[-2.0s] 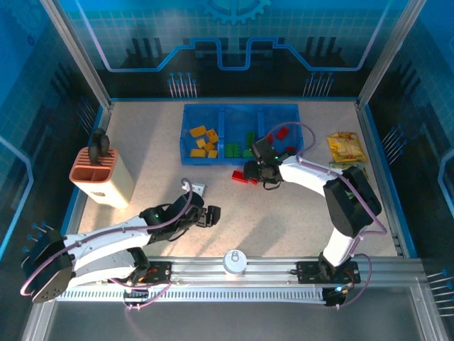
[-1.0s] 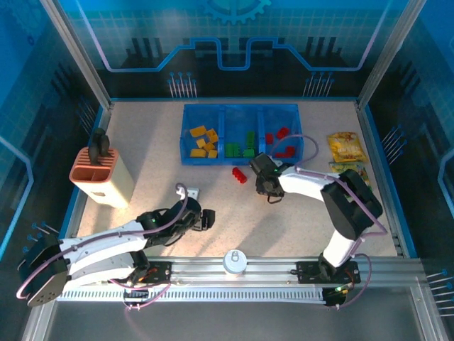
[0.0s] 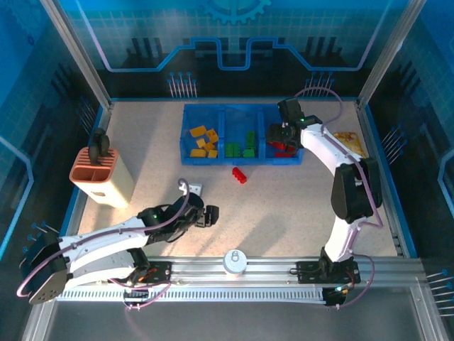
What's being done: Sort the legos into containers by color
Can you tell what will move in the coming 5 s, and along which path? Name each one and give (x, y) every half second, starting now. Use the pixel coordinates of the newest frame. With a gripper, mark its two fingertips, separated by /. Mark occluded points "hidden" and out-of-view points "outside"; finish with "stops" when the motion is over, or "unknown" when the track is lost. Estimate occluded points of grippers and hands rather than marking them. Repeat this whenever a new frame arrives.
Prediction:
red lego brick: (240, 175) (240, 175) (240, 175) (240, 175) (240, 175) (240, 176) hidden hidden (243, 149) (246, 141) (248, 134)
robot's left gripper: (195, 207)/(214, 210) (212, 191)/(233, 194) (226, 181)/(247, 182) (232, 173)/(251, 173) (232, 174)/(249, 175) (235, 176)/(244, 176) (231, 179)/(237, 180) (235, 169)/(240, 170) (238, 156)/(244, 157) (240, 147)/(246, 148) (244, 141)/(250, 142)
robot's right gripper: (272, 137)/(293, 141) (280, 141)/(303, 145) (289, 167)/(313, 172) (296, 184)/(322, 188) (298, 189)/(324, 192) (299, 190)/(325, 194) (299, 192)/(325, 197) (301, 191)/(327, 196) (300, 192)/(326, 196) (294, 191)/(319, 193) (293, 190)/(317, 190)

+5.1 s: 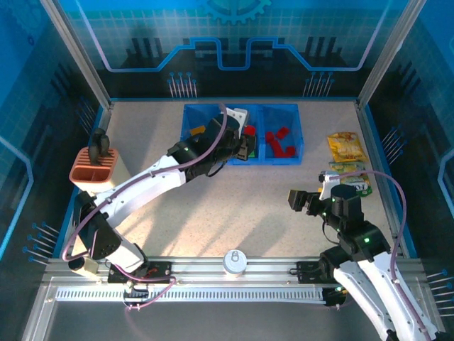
red lego brick: (249, 132) (260, 125) (268, 122) (273, 122) (277, 123) (280, 124) (283, 124) (285, 125) (285, 128) (285, 132) hidden
robot's left gripper: (245, 138)/(251, 139) (256, 130)/(262, 132) (263, 128)/(269, 130) (268, 127)/(274, 129) (271, 128)/(277, 130) (274, 129)/(280, 131) (277, 129)/(282, 131) (279, 131)/(285, 133) (280, 132)/(285, 134) (277, 138)/(282, 140) (278, 140)/(283, 142)

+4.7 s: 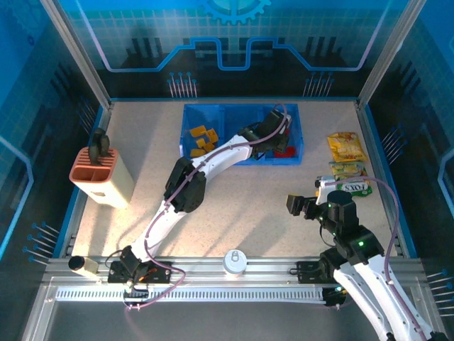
robot's left gripper: (277, 139)/(282, 141) (277, 143)/(282, 145) (277, 143)/(282, 145) (276, 144)/(282, 146) (273, 144)/(286, 149) (270, 144)/(288, 151) (268, 126)/(288, 134) (239, 129)/(262, 138) (198, 143)/(224, 151) (166, 153)/(194, 157) (148, 171)/(175, 173)
robot's right gripper: (291, 195)/(315, 193) (291, 195)/(315, 193) (291, 195)/(315, 193) (291, 195)/(315, 193) (291, 195)/(315, 193) (291, 195)/(315, 193) (291, 187)/(316, 186) (294, 176)/(321, 174) (295, 178)/(323, 176) (299, 183)/(327, 180) (303, 188)/(330, 186)

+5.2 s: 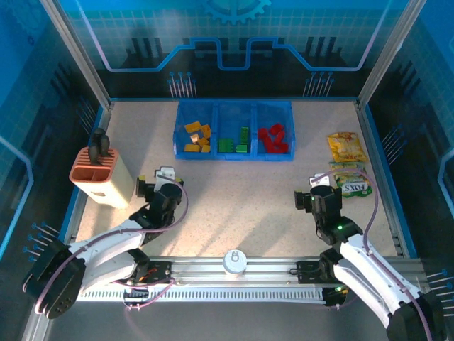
robot's left gripper: (144, 177)/(171, 178) (137, 177)/(164, 174) (132, 175)/(159, 169) (134, 172)/(161, 167) (137, 168)/(163, 163) (131, 167)/(157, 160) (140, 164)/(166, 161) (145, 162)/(171, 161) (147, 161)/(172, 161) (142, 157)/(166, 155) (143, 158)/(167, 156)
robot's right gripper: (302, 191)/(329, 189) (303, 186)/(330, 184) (303, 177)/(329, 176) (303, 172)/(330, 172) (302, 168)/(329, 167) (303, 165)/(329, 165) (305, 169)/(331, 170) (295, 164)/(320, 162) (293, 156)/(318, 154) (297, 158)/(322, 156) (297, 158)/(322, 157)

